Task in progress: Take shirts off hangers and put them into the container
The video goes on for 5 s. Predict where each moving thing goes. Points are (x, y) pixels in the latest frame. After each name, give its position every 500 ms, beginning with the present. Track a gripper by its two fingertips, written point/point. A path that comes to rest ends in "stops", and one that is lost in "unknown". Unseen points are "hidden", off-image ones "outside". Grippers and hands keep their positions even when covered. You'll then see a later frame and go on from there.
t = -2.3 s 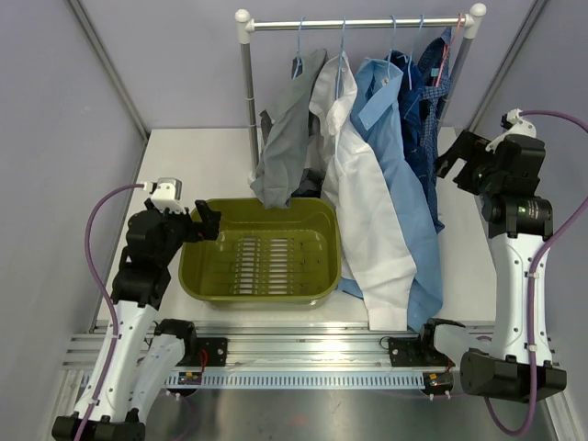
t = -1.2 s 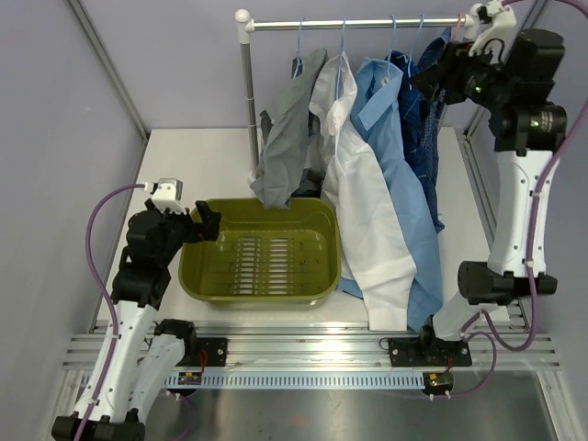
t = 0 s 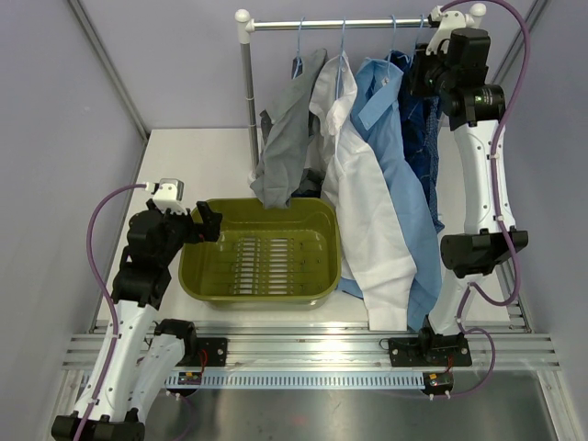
dark blue plaid shirt: (413, 138) (414, 136) (415, 134) (423, 139) (442, 153) (461, 168) (437, 188) (410, 204) (405, 208) stops
light blue wire hanger: (412, 68) (415, 67) (418, 65) (429, 72) (453, 91) (477, 110) (439, 144) (395, 191) (388, 204) stops
light blue shirt: (397, 188) (395, 189) (394, 190) (392, 192) (390, 195) (388, 197) (392, 196) (387, 194) (384, 193) stops
light blue wire hanger: (388, 74) (386, 74) (384, 74) (382, 74) (381, 74) (380, 74) (379, 72) (376, 72) stops
robot's left gripper: (188, 212)/(221, 214) (189, 212)/(221, 214) (190, 212)/(222, 214) (193, 211)/(225, 214) (221, 208)/(247, 219) (224, 206)/(249, 218) (220, 193)/(246, 207) (235, 201)/(256, 215) (275, 221)/(294, 238) (309, 204)/(335, 220) (324, 192)/(330, 194)
robot's right gripper: (405, 79)/(412, 78) (410, 78)/(410, 78) (414, 76)/(414, 76) (430, 91)/(430, 91) (473, 154)/(473, 154) (490, 120)/(490, 120) (447, 143)/(447, 143) (402, 205)/(402, 205) (395, 214)/(395, 214) stops

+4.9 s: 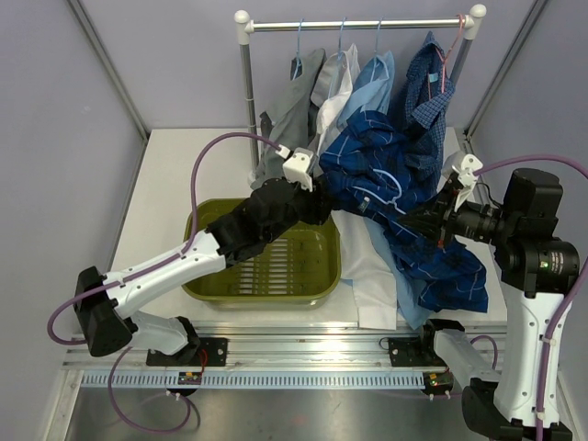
dark blue plaid shirt: (404, 209) (400, 208) (392, 206) (387, 206) (389, 214) (389, 220) stops
light blue wire hanger: (388, 206) (380, 208) (371, 208) (369, 204) (373, 197) (347, 221) (329, 239) (320, 237) (306, 227) (298, 230) (295, 235)
robot's left gripper: (323, 194)/(335, 197) (302, 171)/(302, 171) (287, 167)/(287, 167) (269, 170)/(269, 170) (268, 182)/(289, 199) (248, 176)/(270, 212) (298, 196)/(307, 232) (327, 237)/(327, 242) (305, 229)/(306, 229) (268, 234)/(268, 235) (274, 235)/(274, 236)
robot's right gripper: (398, 216)/(398, 216) (401, 226)/(401, 226) (402, 221)/(402, 221) (399, 224)/(399, 224) (404, 212)/(404, 212) (377, 230)/(377, 230) (361, 244)/(361, 244) (359, 243)/(359, 243) (369, 258)/(370, 234) (385, 261)/(391, 235) (382, 243)/(385, 201)

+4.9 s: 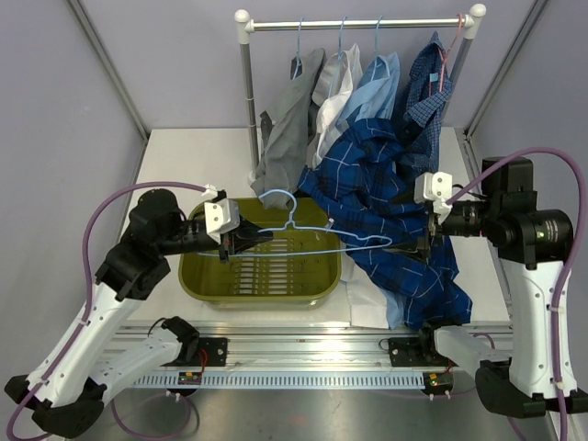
light blue wire hanger: (294, 235) (297, 229) (299, 223) (327, 186) (361, 142) (447, 111) (443, 85) (426, 83) (412, 91) stops
robot's left gripper: (274, 236)/(274, 236) (284, 228)/(284, 229) (282, 222)/(282, 223) (278, 201)/(282, 217) (200, 170)/(237, 197) (205, 199)/(240, 216) (203, 198)/(238, 214) (206, 198)/(240, 216) (216, 201)/(249, 222) (226, 205)/(256, 228) (234, 208)/(262, 234)
robot's right gripper: (383, 244)/(387, 201) (364, 245)/(359, 205) (365, 253)/(362, 225) (376, 233)/(376, 233) (418, 211)/(418, 211) (469, 193)/(469, 193) (456, 151)/(456, 151) (418, 131)/(418, 131) (417, 150)/(422, 149) (403, 200)/(433, 177) (383, 260)/(394, 229)

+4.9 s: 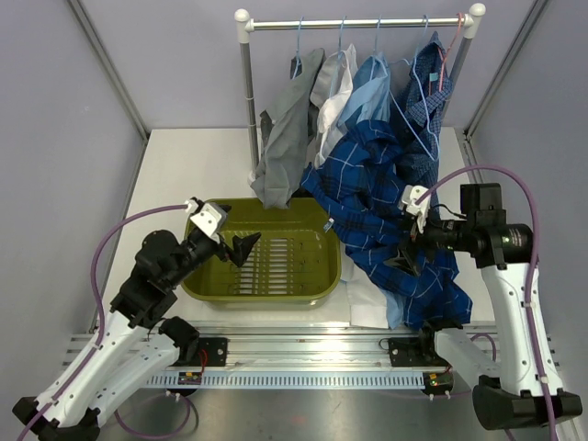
dark blue plaid shirt: (389, 220) (389, 221) (390, 218) (395, 217) (380, 214) (330, 191) (281, 167) (244, 149) (236, 152) (259, 185) (270, 206)
robot's left gripper: (233, 208)/(261, 232) (237, 210)/(264, 235) (254, 214)/(274, 246) (337, 198)/(345, 243) (416, 210)/(416, 231) (396, 168)/(396, 168) (236, 39)/(237, 40) (199, 83)/(200, 83) (130, 65)/(131, 65) (227, 140)/(228, 140) (229, 196)/(243, 204)
robot's right gripper: (385, 260)/(396, 228) (380, 255)/(389, 227) (385, 241)/(385, 240) (384, 198)/(384, 198) (385, 184)/(385, 184) (411, 184)/(446, 148) (427, 185)/(468, 171) (423, 198)/(462, 186) (402, 218)/(432, 195) (390, 239)/(411, 210) (385, 258)/(397, 224)

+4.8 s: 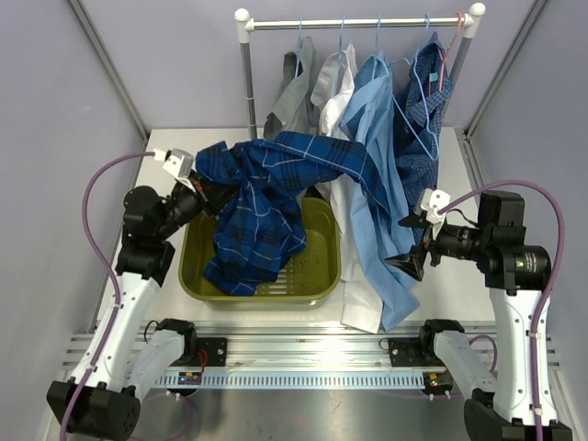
dark blue plaid shirt: (272, 202) (265, 214) (257, 226) (257, 229) (256, 230) (249, 235) (237, 246) (246, 249) stops
robot's left gripper: (238, 184)/(239, 184) (204, 196)/(233, 205) (204, 168)/(229, 175) (307, 158)/(325, 190) (320, 167)/(321, 170) (258, 168)/(258, 168) (238, 206)/(238, 206) (261, 219)/(282, 250) (239, 221)/(267, 246) (237, 225)/(265, 247) (235, 228)/(263, 250)
robot's right gripper: (386, 258)/(398, 223) (385, 260)/(397, 226) (384, 262)/(396, 228) (384, 263)/(396, 230) (384, 265)/(396, 232) (383, 267)/(395, 234) (384, 264)/(397, 233) (385, 258)/(400, 231) (365, 178)/(385, 160) (343, 114)/(381, 109) (362, 108)/(381, 108)

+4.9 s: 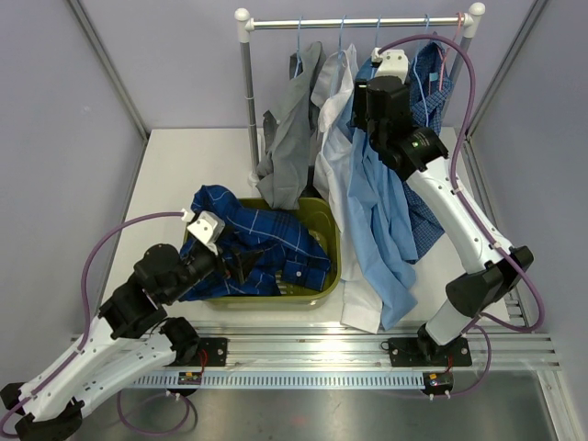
light blue wire hanger: (414, 94) (414, 94) hidden hidden (413, 173) (407, 168) stops
light blue shirt: (378, 188) (379, 188) (386, 183) (390, 183) (390, 189) (388, 186) stops
light blue wire hanger: (373, 72) (376, 72) (387, 72) (391, 76) (382, 83) (370, 71) stops
robot's right gripper: (360, 107)/(383, 108) (369, 111)/(370, 111) (385, 102)/(385, 102) (401, 119)/(401, 119) (393, 126)/(393, 126) (378, 101)/(378, 101) (357, 129)/(382, 121) (409, 169)/(441, 155) (409, 199)/(419, 199) (398, 187)/(406, 187) (402, 186)/(409, 186)

